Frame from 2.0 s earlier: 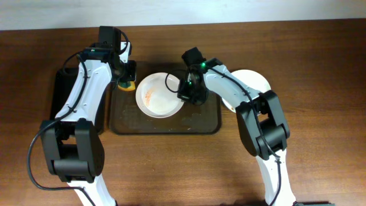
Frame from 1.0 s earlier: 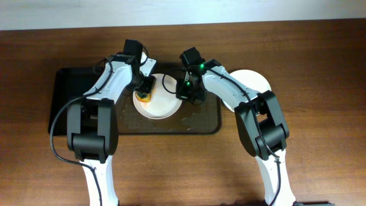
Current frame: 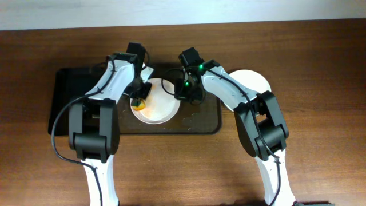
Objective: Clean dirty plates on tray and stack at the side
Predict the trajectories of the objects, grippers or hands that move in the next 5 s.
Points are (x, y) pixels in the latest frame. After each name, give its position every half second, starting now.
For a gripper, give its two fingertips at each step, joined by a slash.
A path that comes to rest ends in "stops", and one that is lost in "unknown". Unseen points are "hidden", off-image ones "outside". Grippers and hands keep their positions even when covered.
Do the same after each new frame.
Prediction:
yellow and green sponge: (138, 104) (145, 94) (153, 100) (144, 102) (145, 102) (150, 101) (147, 98) (144, 95) stops
robot's left gripper: (139, 96)/(139, 96) (145, 85)/(145, 85) (151, 103)/(151, 103) (148, 79)/(148, 79) (146, 111)/(146, 111) (147, 81)/(147, 81) (153, 81)/(153, 81) (148, 87)/(148, 87) (141, 85)/(141, 85) (142, 91)/(142, 91) (161, 92)/(161, 92)

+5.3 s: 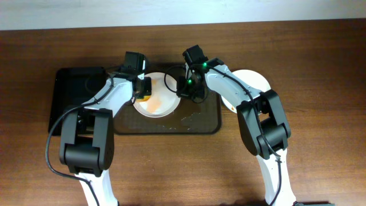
white plate with orange stain: (156, 95) (155, 96) (157, 95) (177, 89) (185, 88) (192, 88) (228, 88) (255, 89) (245, 91) stops
yellow and green sponge: (143, 95) (143, 86) (131, 73) (130, 73) (130, 73) (129, 73) (128, 73) (127, 73) (107, 81) (78, 96) (84, 102)
robot's left gripper: (140, 87)/(140, 87) (140, 72)/(140, 72) (132, 69)/(132, 69) (130, 69)/(130, 69) (130, 69)/(130, 69) (130, 69)/(130, 69) (128, 69)/(128, 69) (127, 69)/(127, 69) (111, 75)/(111, 75) (76, 96)/(78, 95) (71, 103)/(92, 93)
robot's right gripper: (179, 96)/(179, 96) (179, 97)/(180, 97) (174, 102)/(174, 102) (208, 87)/(208, 87) (202, 80)/(202, 80) (201, 79)/(201, 79) (253, 86)/(253, 86) (270, 102)/(272, 102) (247, 93)/(264, 98) (230, 90)/(252, 93) (230, 88)/(253, 91)

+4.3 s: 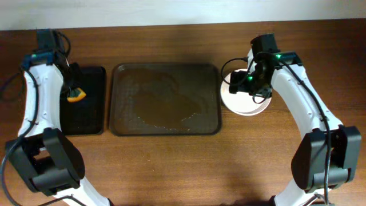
yellow and green sponge: (76, 94) (82, 100) (85, 103) stops
robot's left gripper: (71, 85)/(71, 85) (73, 105)/(88, 97) (71, 69)/(103, 63) (74, 69)/(105, 64) (74, 69)/(105, 64) (74, 69)/(105, 64) (74, 69)/(105, 64) (67, 80)/(100, 73) (76, 127)/(111, 124) (83, 133)/(115, 132) (83, 133)/(115, 132)
robot's right gripper: (230, 89)/(252, 93) (230, 90)/(252, 94) (246, 74)/(277, 75) (274, 109)/(309, 107) (263, 108)/(295, 101) (247, 128)/(274, 121) stops

